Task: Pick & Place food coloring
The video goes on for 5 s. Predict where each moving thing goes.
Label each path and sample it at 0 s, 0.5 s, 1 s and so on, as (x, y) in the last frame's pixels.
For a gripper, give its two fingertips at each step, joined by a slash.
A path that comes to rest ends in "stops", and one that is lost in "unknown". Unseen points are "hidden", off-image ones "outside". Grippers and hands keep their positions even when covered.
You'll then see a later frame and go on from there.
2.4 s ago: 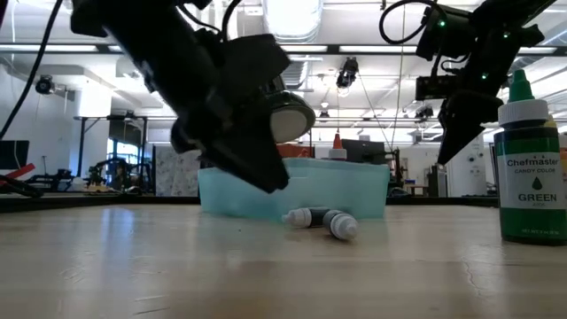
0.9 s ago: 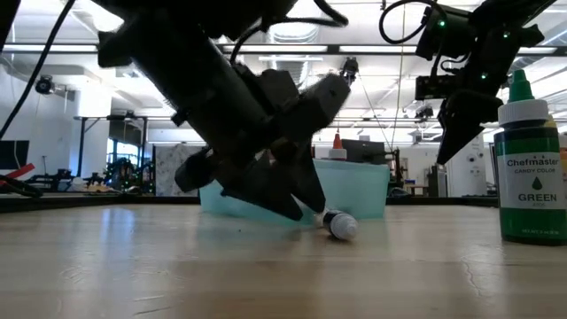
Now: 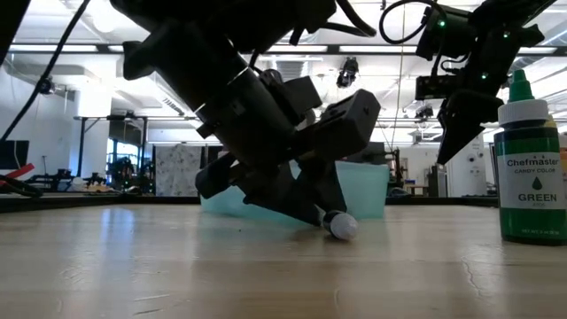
small dark bottle with white cap: (313, 217) (325, 217) (325, 217) (325, 217) hidden hidden hidden hidden hidden hidden hidden
robot's left gripper: (321, 218)/(340, 213) (317, 223)/(335, 220) (317, 228)/(334, 225) (315, 230)/(333, 227) (316, 229)/(327, 227) (270, 206)/(275, 205) (30, 114)/(33, 109) outside outside outside (47, 224)/(47, 225)

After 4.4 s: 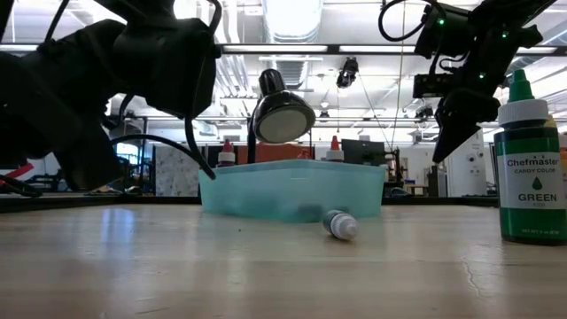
small red-labeled bottle with white cap: (340, 225) (340, 225) (340, 225) (340, 225) (340, 225) (328, 225) (319, 225) (314, 225) (277, 225) (203, 223) (203, 223)
robot's left gripper: outside outside (230, 165)/(213, 168) (324, 162)/(311, 169) (367, 183)/(352, 189) (351, 216)/(333, 222) (330, 229)/(316, 234) (327, 220)/(318, 223) (274, 232)/(268, 234) (200, 232)/(196, 233) (239, 200)/(237, 200)

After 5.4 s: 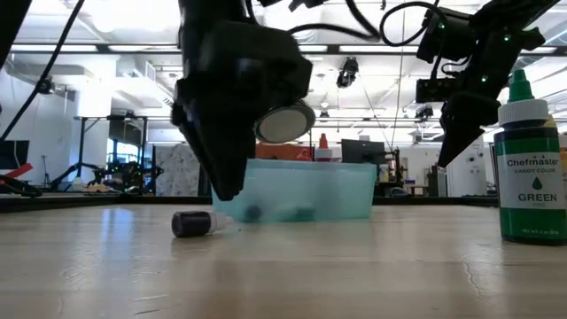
small red-labeled bottle with white cap: (201, 223) (202, 223) (198, 224) (190, 224) (183, 224) (179, 224) (214, 231) (337, 265) (447, 297) (447, 298) (458, 297)
robot's left gripper: (228, 194)/(233, 193) (196, 213)/(207, 212) (227, 209)/(240, 207) (207, 230)/(218, 228) (180, 234)/(186, 232) (188, 233)/(196, 231) (216, 209)/(219, 209) (208, 178)/(208, 178) (221, 178)/(221, 178) (286, 98)/(286, 98) (359, 88)/(356, 74)

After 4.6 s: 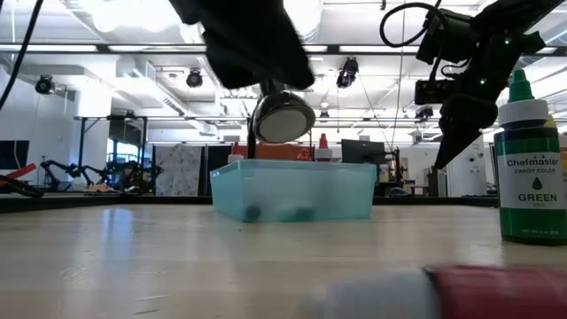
small red-labeled bottle with white cap: (447, 300) (461, 296) (461, 296) (461, 296) (434, 293) (408, 289) (403, 289) (413, 290) (423, 290) (359, 266) (328, 250)
robot's left gripper: (301, 74)/(301, 74) (388, 101)/(382, 78) (492, 127)/(529, 63) (523, 136)/outside (408, 261)/(362, 270) (355, 236)/(318, 249) (411, 172)/(370, 176) (478, 132)/(440, 106) (496, 175)/(436, 146) (339, 289)/(298, 302) (299, 266)/(292, 264)

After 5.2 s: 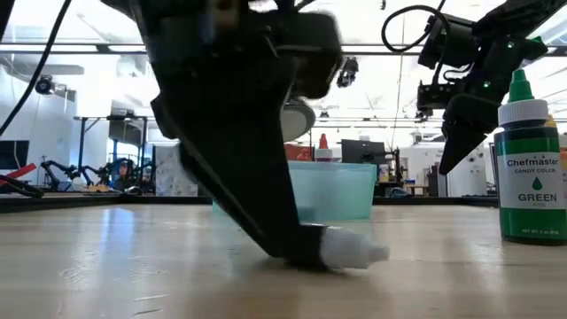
small red-labeled bottle with white cap: (330, 246) (322, 244) (315, 242) (315, 242) (316, 242) (317, 241) (283, 233) (157, 192) (86, 172) (71, 186) (97, 149)
robot's left gripper: (273, 257)/(280, 252) (231, 226)/(235, 222) (272, 199)/(273, 193) (297, 206)/(298, 199) (290, 230)/(287, 227) (306, 247)/(307, 250) (297, 249)/(296, 251) (128, 179)/(126, 178) (3, 167)/outside (59, 181)/(55, 181) (101, 142)/(99, 141)

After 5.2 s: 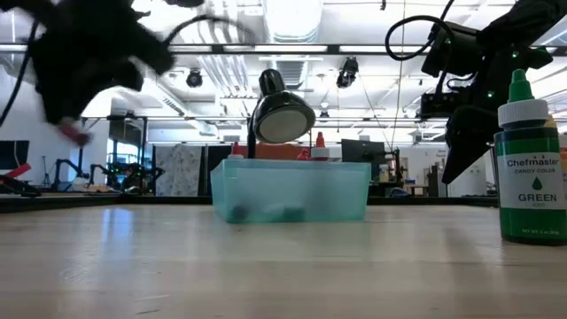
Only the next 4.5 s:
robot's left gripper: (64, 129)/(59, 128) outside outside outside outside outside (45, 153)/(56, 153) (84, 129)/(103, 125) (137, 99)/(151, 92) (138, 93)/(151, 86)
robot's right gripper: (446, 184)/(446, 184) (446, 184)/(446, 184) (450, 188)/(450, 188) (451, 189)/(451, 189) (451, 189)/(451, 189) (451, 189)/(451, 189) (451, 189)/(451, 189) (450, 188)/(450, 188) (398, 128)/(399, 129) (357, 62)/(358, 65)

